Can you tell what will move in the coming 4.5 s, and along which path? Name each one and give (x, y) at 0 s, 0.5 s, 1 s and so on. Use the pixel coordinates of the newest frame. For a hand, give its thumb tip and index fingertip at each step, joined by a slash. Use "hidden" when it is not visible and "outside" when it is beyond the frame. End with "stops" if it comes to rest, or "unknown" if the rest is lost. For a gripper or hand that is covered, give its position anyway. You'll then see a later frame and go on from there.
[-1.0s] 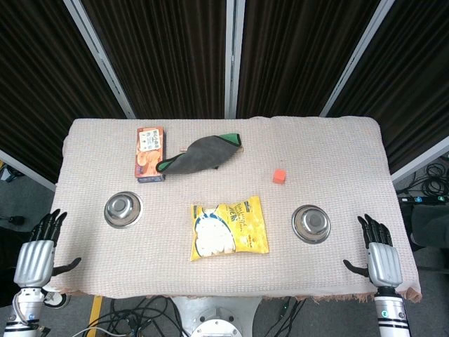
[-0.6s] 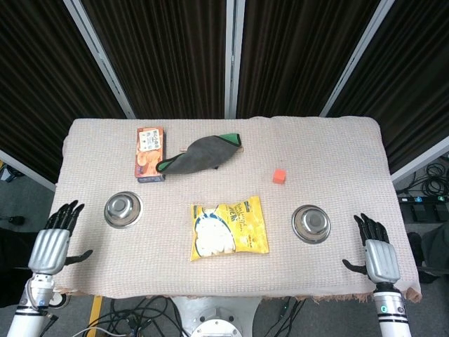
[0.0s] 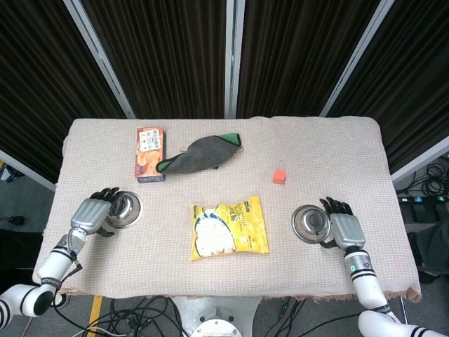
steel bowl: (123, 209) (123, 209) (123, 210) (136, 200) (159, 182) (188, 180) (186, 182) (186, 180) (155, 186) (122, 204)
steel bowl: (311, 224) (311, 224) (311, 222) (310, 209) (287, 186) (233, 180) (226, 174) (209, 177) (250, 188) (305, 218)
left robot hand: (114, 234)/(119, 188) (117, 229)/(130, 190) (120, 225)/(130, 192) (134, 217)/(136, 182) (161, 204)/(153, 163) (190, 201)/(182, 158) (190, 205)/(184, 162) (190, 204)/(184, 160) (156, 208)/(151, 167) (116, 221)/(122, 186)
right robot hand: (321, 243)/(320, 199) (308, 239)/(304, 201) (309, 236)/(306, 202) (305, 226)/(307, 192) (279, 208)/(288, 167) (227, 202)/(233, 159) (220, 195)/(227, 153) (204, 199)/(210, 158) (244, 211)/(253, 169) (300, 236)/(310, 202)

